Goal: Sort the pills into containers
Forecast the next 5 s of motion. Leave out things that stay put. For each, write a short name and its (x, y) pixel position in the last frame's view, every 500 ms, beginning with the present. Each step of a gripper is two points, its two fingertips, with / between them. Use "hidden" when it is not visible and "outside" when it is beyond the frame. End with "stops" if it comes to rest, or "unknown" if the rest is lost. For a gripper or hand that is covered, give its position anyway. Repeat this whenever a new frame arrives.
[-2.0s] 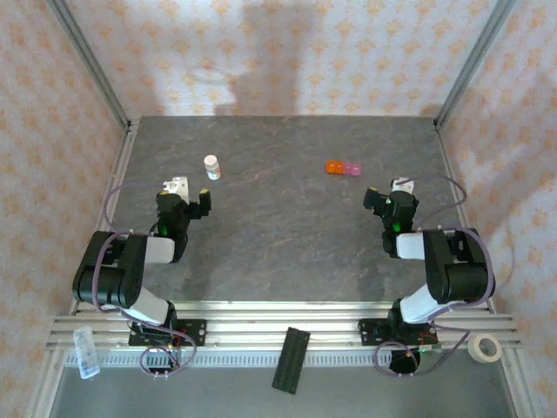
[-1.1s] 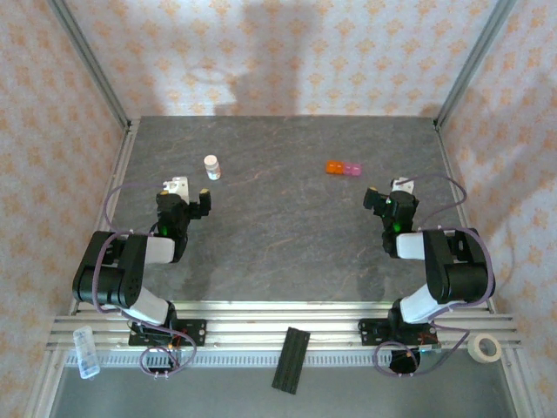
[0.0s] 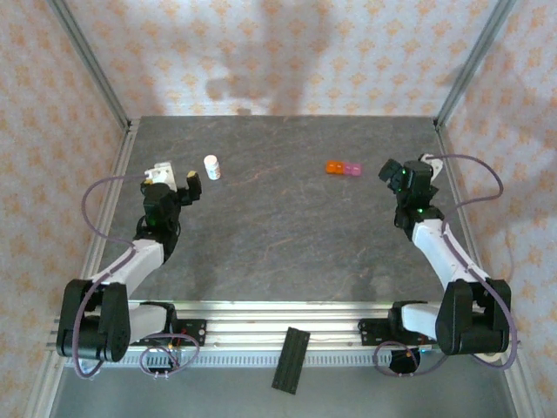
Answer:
orange and pink pill organizer: (343, 168) (343, 168) (343, 168) (343, 168) (343, 169) (341, 171) (336, 175) (331, 179) (329, 181) (329, 181) (324, 185)
robot's left gripper: (157, 178)/(190, 173) (162, 172)/(194, 164) (190, 170)/(222, 165) (204, 178)/(235, 176) (207, 179)/(239, 178) (207, 180)/(240, 179) (208, 180)/(240, 179) (209, 181)/(242, 180) (210, 184)/(242, 183) (206, 185)/(238, 181) (211, 191)/(242, 187)
robot's right gripper: (394, 166)/(421, 183) (375, 161)/(400, 178) (348, 144)/(367, 156) (340, 141)/(356, 153) (335, 148)/(352, 159) (334, 155)/(351, 165) (324, 170)/(342, 183) (316, 179)/(338, 187) (319, 183)/(336, 187) (324, 186)/(334, 188) (319, 190)/(329, 192)

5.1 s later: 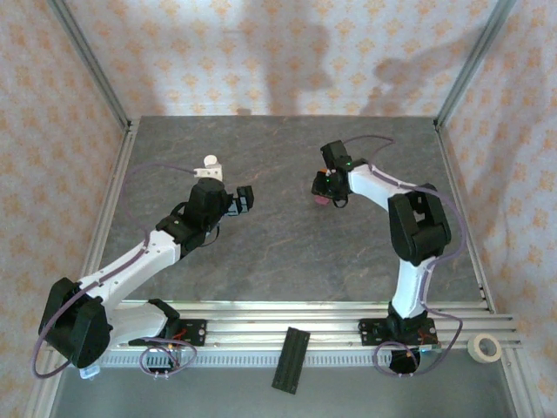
orange and pink pill organizer: (323, 186) (312, 194) (301, 202) (298, 202) (295, 202) (294, 201) (294, 200) (296, 202) (297, 204) (297, 208) (297, 216)
robot's left gripper: (215, 191)/(246, 189) (243, 187)/(270, 185) (269, 183)/(289, 177) (277, 183)/(294, 175) (281, 187)/(297, 178) (285, 189)/(300, 181) (284, 189)/(300, 181) (288, 186)/(304, 178) (289, 180)/(306, 172) (258, 178)/(278, 169) (254, 188)/(275, 179)
robot's right gripper: (317, 191)/(326, 193) (303, 209)/(313, 209) (297, 210)/(306, 209) (290, 212)/(299, 211) (289, 209)/(298, 208) (288, 208)/(297, 207) (287, 206)/(296, 206) (288, 205)/(297, 204) (289, 209)/(298, 208) (293, 217)/(302, 216) (294, 223)/(303, 219)

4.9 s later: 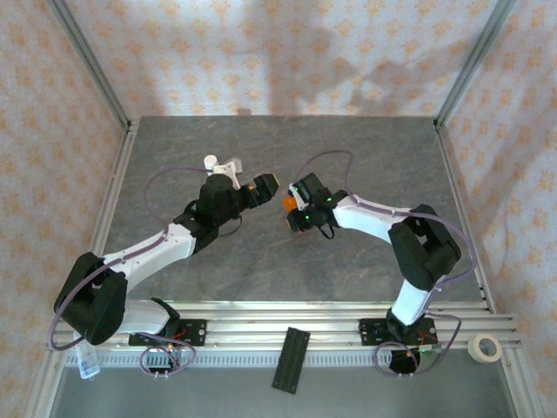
orange and pink pill organizer: (297, 214) (299, 223) (299, 222) (301, 222) (301, 219) (298, 205) (292, 200) stops
robot's left gripper: (254, 188)/(275, 179) (253, 188)/(275, 179) (254, 187)/(275, 178) (253, 188)/(275, 179) (254, 189)/(275, 180) (261, 188)/(279, 176) (270, 186)/(284, 173) (275, 188)/(290, 175) (278, 186)/(292, 173) (280, 185)/(293, 172) (288, 181)/(299, 167)
robot's right gripper: (294, 222)/(302, 218) (297, 230)/(306, 225) (293, 232)/(309, 225) (298, 232)/(313, 227) (301, 233)/(310, 229) (294, 213)/(303, 210) (290, 213)/(298, 210) stops

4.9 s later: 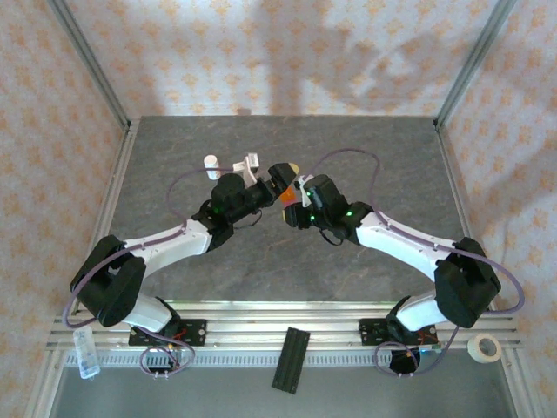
orange and pink pill organizer: (292, 200) (292, 200) (290, 213) (290, 221) (292, 221) (295, 218) (298, 214) stops
robot's left gripper: (285, 182)/(297, 168) (278, 176)/(292, 164) (241, 179)/(263, 168) (236, 188)/(260, 178) (239, 189)/(262, 180) (240, 188)/(264, 179) (240, 187)/(266, 181) (238, 190)/(267, 189) (237, 195)/(266, 197) (239, 198)/(267, 202) (248, 212)/(275, 223)
robot's right gripper: (288, 213)/(297, 210) (289, 212)/(297, 210) (289, 226)/(297, 223) (288, 232)/(296, 229) (287, 238)/(303, 232) (304, 237)/(321, 232) (322, 219)/(339, 217) (302, 200)/(325, 199) (299, 211)/(322, 209) stops

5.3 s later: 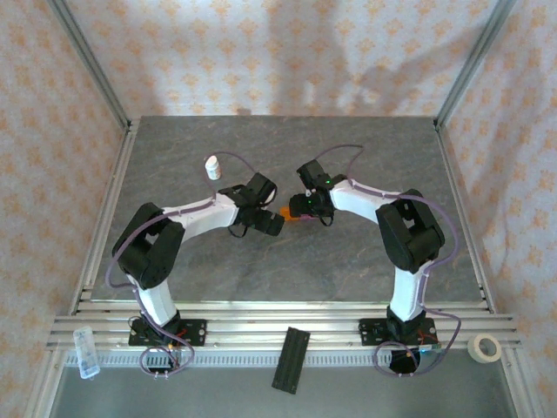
robot's left gripper: (249, 214)/(275, 225) (253, 206)/(280, 215) (254, 194)/(281, 200) (256, 192)/(283, 197) (258, 192)/(285, 194) (258, 192)/(285, 194) (259, 178)/(287, 178) (253, 176)/(282, 176) (231, 179)/(261, 177) (199, 180)/(228, 173) (186, 173)/(214, 164)
robot's right gripper: (297, 212)/(318, 211) (296, 212)/(317, 212) (295, 212)/(316, 212) (296, 212)/(318, 212) (295, 212)/(316, 213) (295, 213)/(316, 211) (293, 215)/(312, 211) (294, 212)/(314, 208) (295, 199)/(317, 196) (264, 176)/(287, 174) (247, 168)/(270, 167)

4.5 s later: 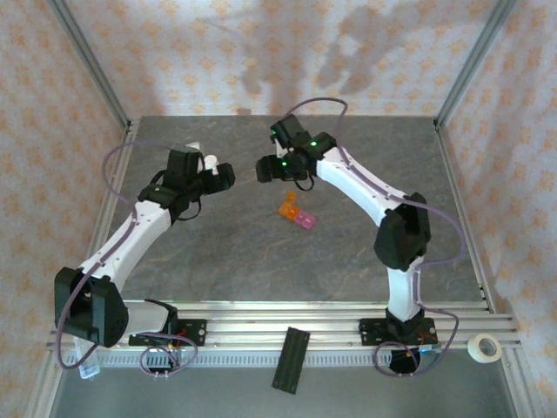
white pill bottle: (212, 167) (212, 167) (212, 167) (219, 169) (233, 184) (244, 203) (254, 223) (258, 231) stops
robot's left gripper: (198, 180)/(227, 172) (186, 173)/(214, 163) (197, 163)/(223, 157) (212, 164)/(223, 163) (227, 176)/(239, 176) (247, 214)/(259, 215) (252, 220)/(264, 222) (254, 224)/(268, 227) (248, 215)/(278, 221) (215, 188)/(246, 184) (189, 203)/(218, 193)
robot's right gripper: (263, 176)/(286, 174) (247, 168)/(270, 167) (283, 181)/(306, 182) (297, 191)/(321, 192) (305, 192)/(328, 194) (311, 206)/(335, 209) (299, 228)/(321, 233) (294, 228)/(315, 233) (297, 219)/(319, 223) (275, 215)/(298, 215) (247, 225)/(271, 218)

